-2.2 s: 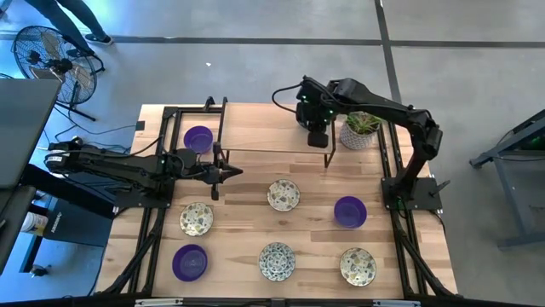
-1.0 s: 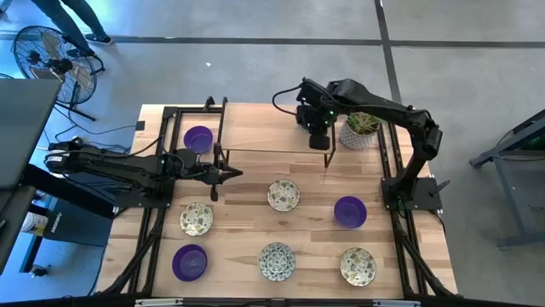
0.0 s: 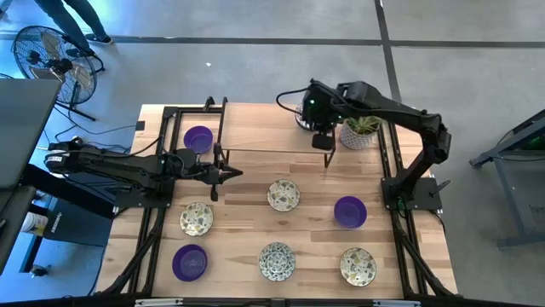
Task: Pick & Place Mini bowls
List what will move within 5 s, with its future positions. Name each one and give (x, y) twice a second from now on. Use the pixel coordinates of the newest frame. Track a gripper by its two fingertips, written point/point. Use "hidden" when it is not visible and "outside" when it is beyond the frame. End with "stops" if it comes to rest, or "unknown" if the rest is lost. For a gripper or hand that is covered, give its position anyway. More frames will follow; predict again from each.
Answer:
robot's left gripper: (243, 173)/(243, 173) (243, 173)/(243, 173) (243, 173)/(243, 173) (243, 173)/(243, 174) (243, 174)/(243, 174) (246, 177)/(246, 178) (246, 190)/(246, 190) (241, 193)/(241, 194) stops
robot's right gripper: (314, 126)/(314, 125) (311, 126)/(312, 125) (311, 126)/(311, 126) (309, 127)/(309, 127) (308, 126)/(308, 126) (279, 164)/(279, 164) (283, 203)/(283, 203) (296, 234)/(294, 227) (298, 257)/(295, 249) (297, 266)/(291, 258) (299, 267)/(292, 261)

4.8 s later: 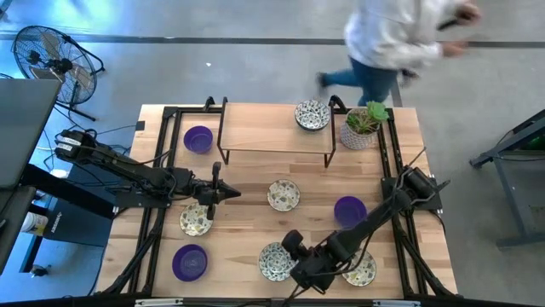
blue-and-white patterned bowl: (277, 261) (277, 261) (276, 262) (267, 255) (263, 253) (264, 252) (264, 237) (274, 194) (292, 143) hidden hidden
robot's left gripper: (241, 195)/(241, 195) (241, 195)/(241, 196) (241, 195)/(241, 196) (241, 195)/(241, 196) (241, 196)/(241, 196) (241, 196)/(241, 196) (242, 191)/(242, 191) (242, 187)/(242, 188) (241, 182)/(241, 183) (241, 176)/(241, 177) (241, 178)/(241, 178)
robot's right gripper: (298, 267)/(293, 261) (299, 267)/(292, 262) (294, 266)/(288, 261) (286, 257)/(283, 255) (282, 260)/(276, 256) (278, 260)/(277, 258) (272, 253)/(272, 253) (279, 211)/(279, 211) (300, 139)/(300, 138) (311, 122)/(311, 121) (315, 125)/(315, 124)

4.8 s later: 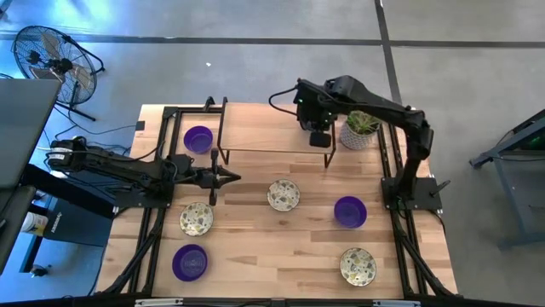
robot's left gripper: (241, 178)/(241, 178) (241, 178)/(241, 178) (241, 179)/(241, 179) (241, 179)/(241, 179) (241, 180)/(241, 181) (241, 180)/(241, 181) (241, 180)/(241, 181) (241, 180)/(241, 181) (241, 183)/(241, 183) (243, 183)/(243, 183) (237, 195)/(237, 195)
robot's right gripper: (316, 124)/(316, 123) (316, 126)/(316, 124) (314, 127)/(316, 120) (318, 113)/(320, 110) (316, 113)/(316, 113) (318, 114)/(318, 114) (311, 122)/(311, 122) (308, 127)/(309, 127) (311, 125)/(311, 125) (304, 148)/(304, 148) (315, 167)/(315, 167)

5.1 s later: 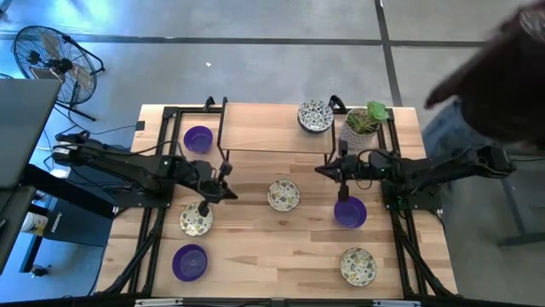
purple bowl: (350, 211) (350, 211) (350, 211) (350, 211) (348, 210) (346, 210) (340, 204) (313, 181) (286, 157) (270, 137) (271, 122)
robot's left gripper: (238, 197)/(237, 198) (258, 198)/(253, 205) (269, 200)/(261, 210) (266, 203)/(261, 209) (269, 211)/(269, 211) (265, 210)/(265, 210) (257, 205)/(257, 205) (251, 202)/(251, 202) (243, 197)/(243, 197) stops
robot's right gripper: (315, 169)/(315, 169) (316, 183)/(316, 183) (315, 185)/(315, 185) (328, 205)/(329, 204) (344, 231)/(346, 223) (341, 229)/(344, 222) (338, 223)/(339, 222) (329, 226)/(329, 226) (290, 196)/(290, 196) (272, 149)/(272, 149) (274, 134)/(274, 134)

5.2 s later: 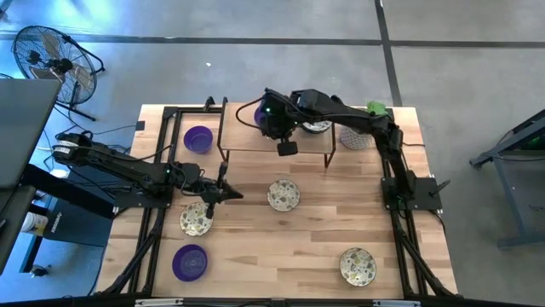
robot's left gripper: (243, 197)/(243, 197) (243, 197)/(243, 197) (243, 198)/(243, 198) (243, 199)/(243, 199) (241, 200)/(241, 200) (242, 200)/(242, 200) (242, 198)/(242, 198) (243, 198)/(243, 198) (236, 216)/(236, 216) (212, 245)/(211, 246) (207, 249)/(200, 255)
robot's right gripper: (274, 133)/(274, 133) (275, 131)/(275, 131) (278, 132)/(278, 132) (277, 136)/(276, 132) (277, 133)/(277, 132) (283, 142)/(283, 142) (308, 161)/(308, 161) (323, 171)/(323, 171) (323, 179)/(323, 179) stops

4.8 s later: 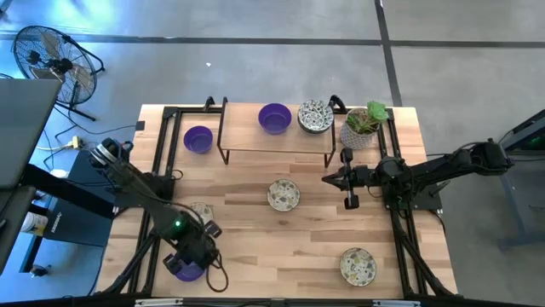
purple bowl: (190, 263) (190, 263) (191, 263) (208, 255) (237, 222) (260, 162) (270, 121) (274, 112) stops
robot's left gripper: (203, 252)/(196, 258) (211, 253)/(203, 258) (207, 256)/(205, 256) (219, 244)/(219, 244) (245, 215)/(245, 215) (256, 134)/(256, 134) (266, 100)/(266, 100) (269, 96)/(269, 96) (268, 97)/(268, 97) (268, 99)/(268, 99) (268, 100)/(269, 105)

